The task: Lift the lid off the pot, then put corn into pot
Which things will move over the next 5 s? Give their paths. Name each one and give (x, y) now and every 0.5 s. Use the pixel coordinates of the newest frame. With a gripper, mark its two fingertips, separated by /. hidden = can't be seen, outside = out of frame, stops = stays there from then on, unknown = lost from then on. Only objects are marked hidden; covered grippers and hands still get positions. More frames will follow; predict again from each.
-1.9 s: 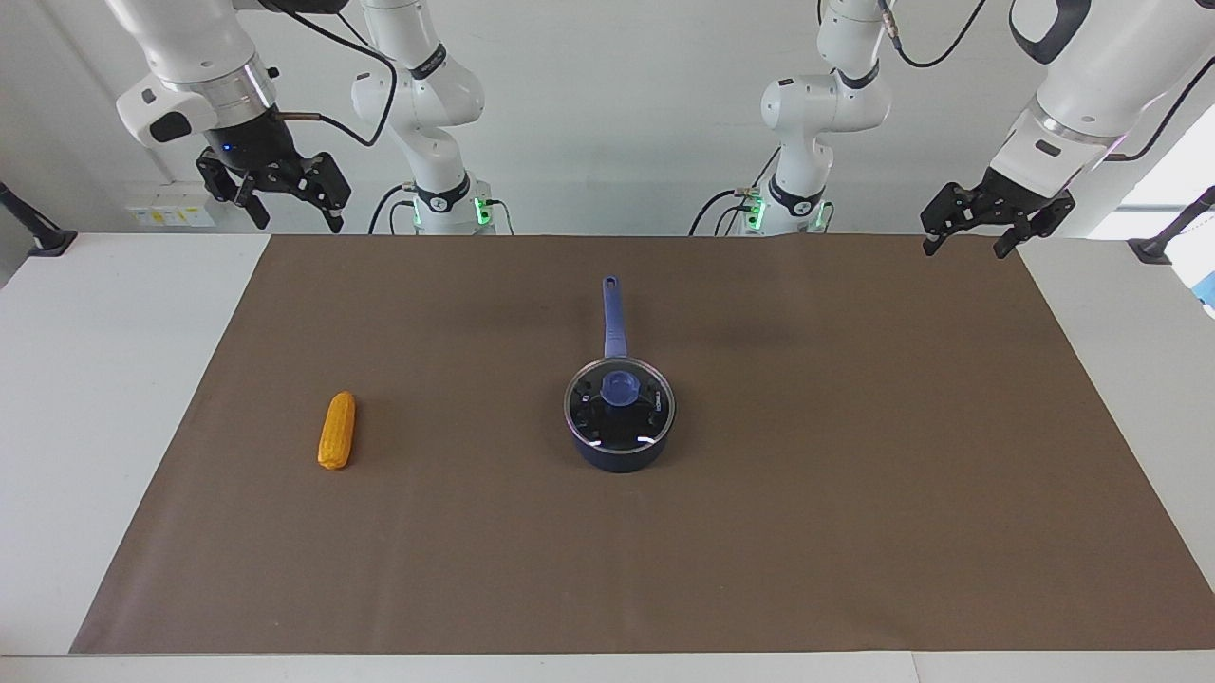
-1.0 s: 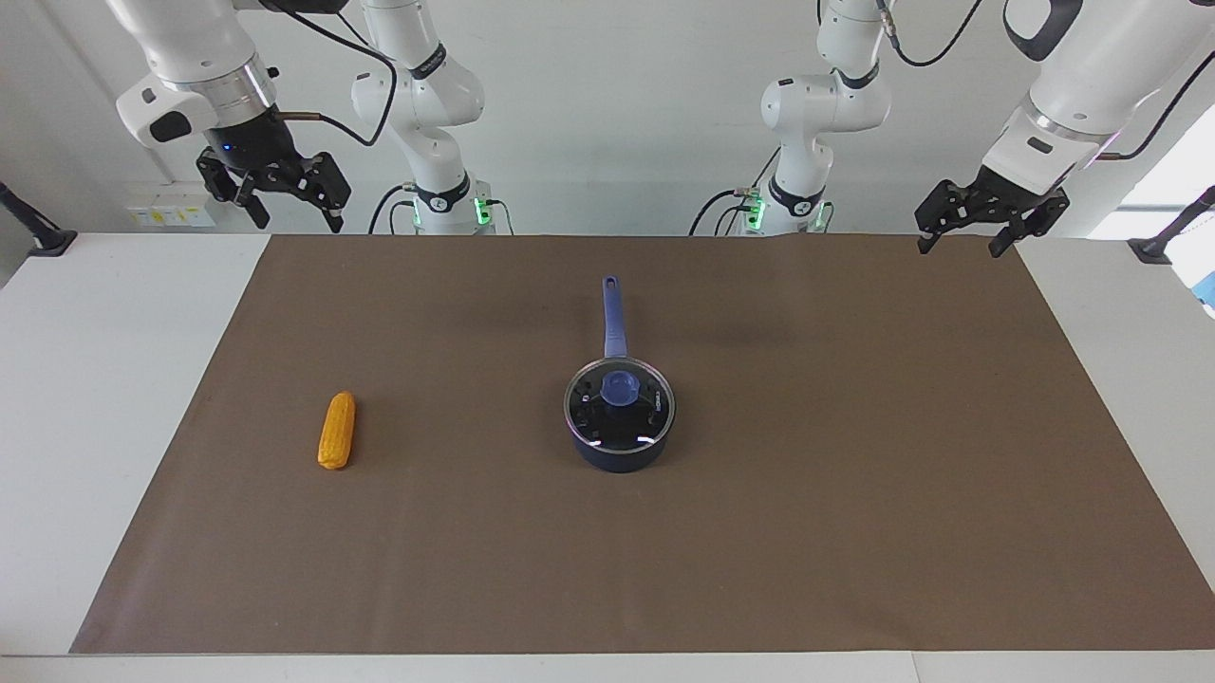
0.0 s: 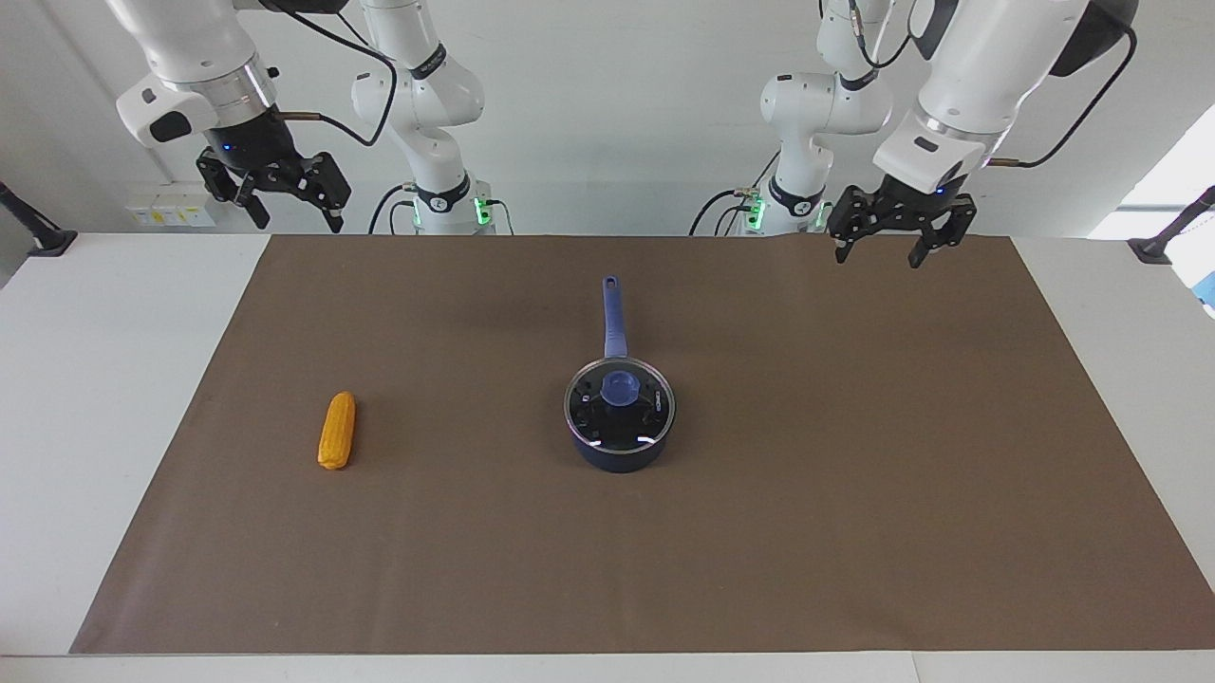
glass lid with blue knob: (619, 402) (619, 402) (619, 402) (619, 402) (619, 402) (619, 402) (619, 402) (619, 402) (628, 399) (668, 387) (784, 401)
robot's left gripper: (813, 272)/(880, 276) (713, 328)/(776, 331) (631, 372)/(691, 371) (597, 389)/(655, 389) (594, 392)/(651, 391) (594, 393)/(649, 392) (594, 392)/(645, 391) (601, 394)/(638, 393) (608, 386)/(647, 385) (647, 368)/(688, 364) (771, 390)/(812, 385)
robot's right gripper: (265, 222)/(334, 226) (265, 222)/(334, 226) (265, 222)/(334, 226) (265, 222)/(334, 226) (261, 243)/(330, 247) (259, 355)/(322, 363) (277, 424)/(335, 430) (306, 445)/(362, 445) (310, 447)/(365, 446) (315, 443)/(360, 442) (327, 435)/(348, 435)

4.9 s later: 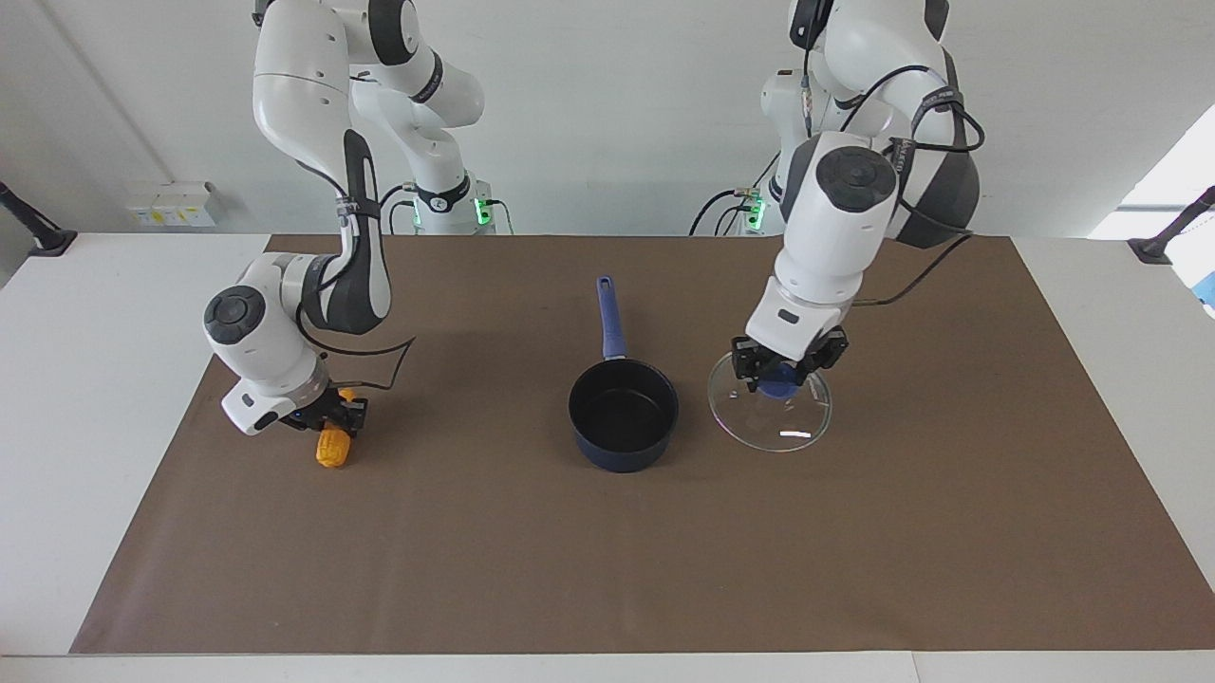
glass lid with blue knob: (769, 398) (863, 411) (870, 407) stops
yellow corn cob: (338, 429) (339, 427) (446, 413) (546, 401) (602, 400) (619, 413) (617, 415) (617, 418) (625, 427) stops
robot's left gripper: (754, 386)/(795, 381) (860, 398)/(900, 398) (880, 393)/(917, 396) (862, 390)/(911, 396) (886, 368)/(944, 373) (920, 309)/(985, 313) (938, 269)/(1005, 274) stops
robot's right gripper: (329, 434)/(350, 433) (320, 428)/(343, 430) (435, 405)/(456, 413) (540, 407)/(561, 414) (607, 398)/(627, 403) (616, 419)/(635, 425) (618, 417)/(638, 422) (610, 414)/(637, 422) (600, 410)/(647, 422) (581, 407)/(634, 415) (449, 383)/(505, 390)

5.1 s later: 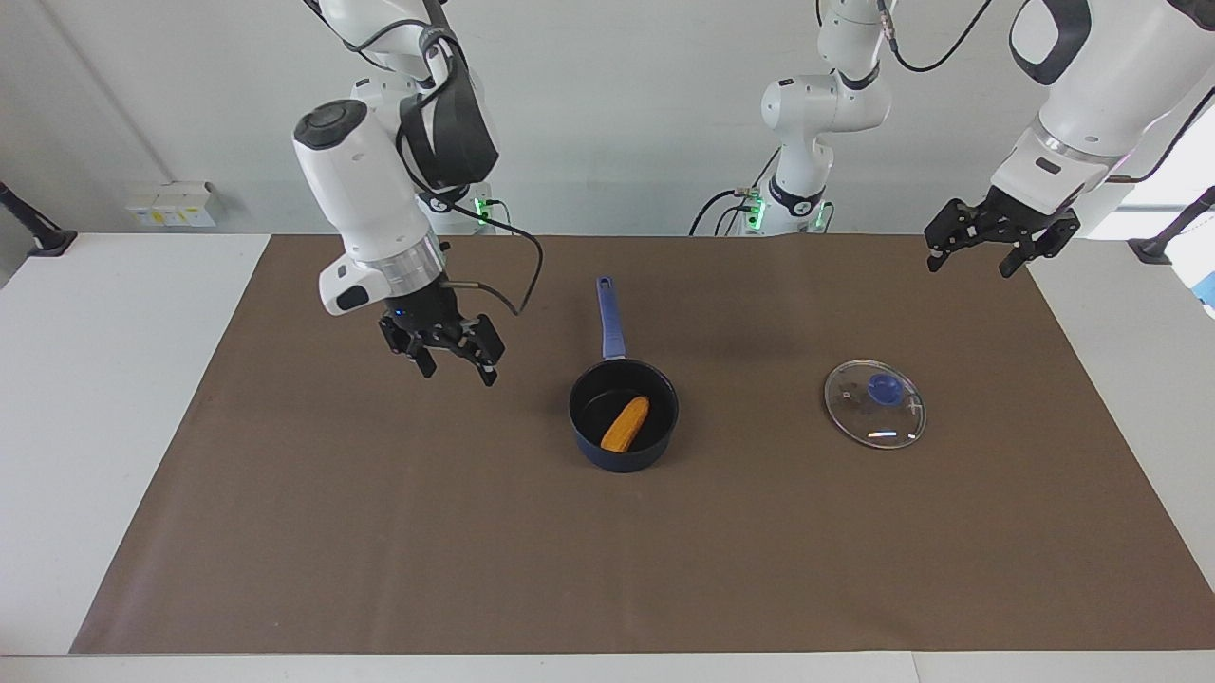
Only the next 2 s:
robot's right gripper: (432, 373)/(489, 381) (337, 297)/(397, 303) (260, 239)/(328, 243) (245, 225)/(317, 224) (257, 215)/(327, 214)

